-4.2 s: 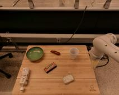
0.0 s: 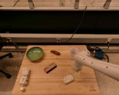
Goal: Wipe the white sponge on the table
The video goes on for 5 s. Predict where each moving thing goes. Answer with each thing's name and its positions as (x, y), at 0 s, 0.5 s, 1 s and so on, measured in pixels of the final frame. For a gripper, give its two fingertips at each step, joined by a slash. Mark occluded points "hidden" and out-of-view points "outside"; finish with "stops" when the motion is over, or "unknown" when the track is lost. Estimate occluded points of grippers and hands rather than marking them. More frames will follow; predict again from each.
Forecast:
white sponge: (68, 79) (68, 79) (68, 79) (68, 79) (68, 79) (68, 79) (68, 77) (68, 76) (68, 75) (68, 73) (68, 72)
robot's right gripper: (75, 79)/(71, 67) (74, 79)/(70, 67) (74, 81)/(68, 69) (73, 85)/(67, 73) (73, 88)/(67, 75) (72, 87)/(66, 74) (71, 84)/(67, 77) (69, 79)/(69, 78) (70, 75)/(69, 74) (69, 73)/(69, 73) (68, 71)/(68, 71)

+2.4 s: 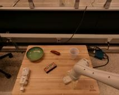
white sponge: (68, 79) (68, 78) (68, 76) (68, 75) (68, 73) (68, 72) (68, 71) (68, 70) (65, 70) (62, 72) (65, 74)
robot's right gripper: (72, 87)/(66, 74) (71, 85)/(67, 77) (69, 80)/(69, 79) (69, 75)/(69, 75) (69, 74)/(69, 73) (69, 72)/(68, 71) (69, 70)/(69, 69) (69, 69)/(69, 68) (66, 70)/(66, 69) (63, 71)/(63, 70) (66, 74)/(65, 74)

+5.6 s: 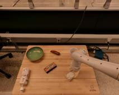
white sponge: (71, 76) (72, 73) (72, 73) (66, 68) (62, 73) (61, 80) (67, 81) (71, 77) (72, 75) (71, 73) (70, 69)
robot's right gripper: (72, 75)/(71, 74) (73, 72)/(72, 71) (72, 71)/(72, 71) (66, 67)/(65, 66) (62, 70)/(62, 70) (60, 78)/(60, 77) (67, 79)/(66, 78) (71, 74)/(71, 74) (71, 73)/(71, 73) (71, 72)/(69, 70) (70, 67)/(69, 67)

